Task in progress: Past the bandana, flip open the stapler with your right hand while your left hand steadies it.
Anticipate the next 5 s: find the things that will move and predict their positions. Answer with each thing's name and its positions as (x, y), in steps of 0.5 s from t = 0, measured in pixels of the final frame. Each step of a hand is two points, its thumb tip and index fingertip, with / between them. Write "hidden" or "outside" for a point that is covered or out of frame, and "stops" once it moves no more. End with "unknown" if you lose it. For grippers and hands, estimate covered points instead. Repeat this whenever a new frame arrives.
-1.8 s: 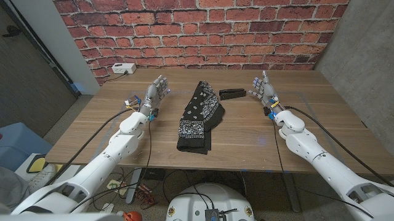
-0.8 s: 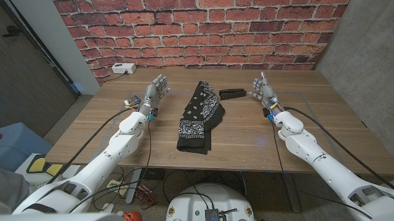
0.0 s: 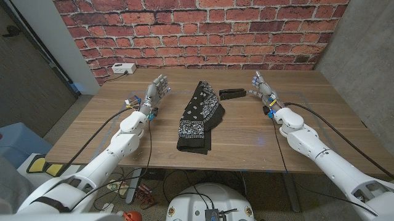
right robot hand: (257, 72)/(254, 78) (252, 73)/(253, 78) (247, 74)/(251, 77) (243, 76)/(249, 76) (239, 78)/(247, 75) (238, 80)/(245, 76) (236, 82)/(243, 76) (233, 84)/(242, 77) (233, 85)/(241, 77) (234, 88)/(240, 78) (234, 90)/(240, 79)

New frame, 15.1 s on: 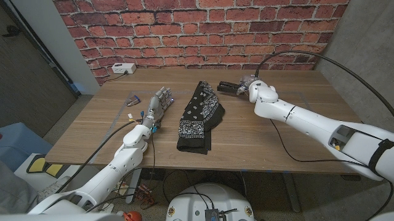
black stapler: (230, 88) (230, 85) (229, 83) (228, 82) (227, 81) (227, 80) (227, 79) (229, 78) stops
left robot hand: (164, 87)/(169, 89) (164, 86)/(170, 88) (165, 86)/(171, 87) (167, 86)/(173, 87) (168, 86)/(175, 87) (169, 85)/(176, 85) (175, 83)/(179, 87) (181, 82)/(183, 86) (185, 81)/(187, 85) (187, 81)/(189, 86) (190, 82)/(194, 83)
right robot hand: (237, 94)/(241, 83) (237, 92)/(240, 82) (237, 89)/(240, 80) (236, 87)/(239, 79) (235, 88)/(239, 78) (234, 87)/(238, 77) (234, 87)/(239, 76) stops

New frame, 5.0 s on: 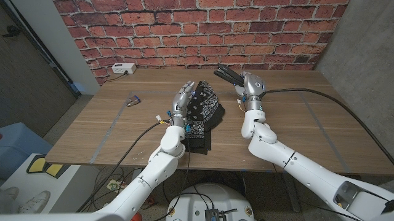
black stapler: (229, 76) (228, 75) (227, 75) (226, 75) (225, 75) (224, 75) (223, 77) (222, 77) (221, 78) stops
left robot hand: (190, 82)/(194, 83) (192, 81)/(196, 82) (194, 80)/(197, 81) (196, 79)/(199, 80) (197, 77)/(202, 79) (203, 77)/(205, 78) (209, 78)/(207, 77) (212, 79)/(208, 77) stops
right robot hand: (235, 85)/(241, 76) (234, 85)/(240, 75) (232, 84)/(239, 75) (231, 84)/(238, 74) (231, 84)/(238, 74) (230, 85)/(236, 74) (229, 86)/(235, 75) (227, 86)/(233, 75) (226, 87)/(232, 76) stops

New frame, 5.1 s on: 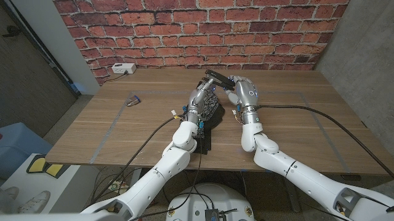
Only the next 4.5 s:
right robot hand: (224, 89)/(230, 77) (223, 90)/(229, 78) (222, 91)/(228, 79) (221, 91)/(227, 80) (221, 91)/(226, 80) (221, 91)/(226, 80) (220, 91)/(225, 77) (219, 92)/(225, 76) (217, 92)/(226, 77) (215, 92)/(227, 77)

